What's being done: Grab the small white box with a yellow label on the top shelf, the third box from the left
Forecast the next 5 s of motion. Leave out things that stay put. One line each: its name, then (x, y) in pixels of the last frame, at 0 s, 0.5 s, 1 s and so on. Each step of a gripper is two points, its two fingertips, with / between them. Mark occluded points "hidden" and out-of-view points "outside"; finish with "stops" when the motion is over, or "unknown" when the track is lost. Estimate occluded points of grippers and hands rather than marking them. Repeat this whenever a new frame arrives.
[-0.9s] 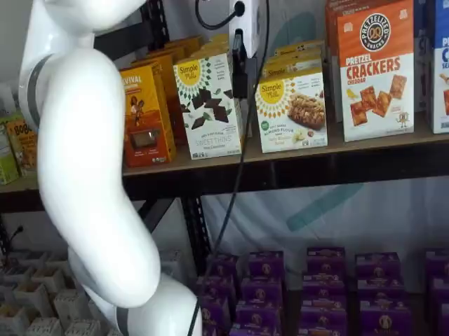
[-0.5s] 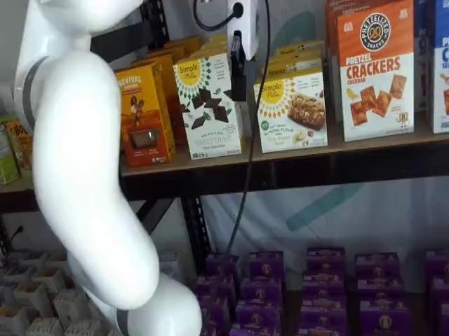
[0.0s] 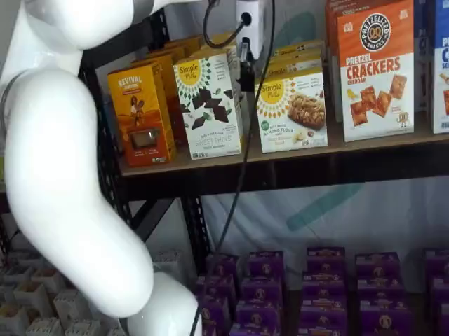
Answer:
white and yellow almond flour bar box: (291, 111) (291, 111) (291, 111) (291, 111) (291, 111) (291, 111) (291, 111) (291, 111) (287, 113) (282, 116) (276, 126)
gripper: (249, 90)/(257, 60) (270, 97)/(276, 72) (278, 105)/(282, 86) (277, 110)/(282, 92) (276, 111)/(281, 94) (276, 110)/(280, 96) (276, 110)/(279, 98) (276, 109)/(278, 100) (275, 108)/(277, 100) (268, 109)/(271, 102) (261, 119)/(264, 111)

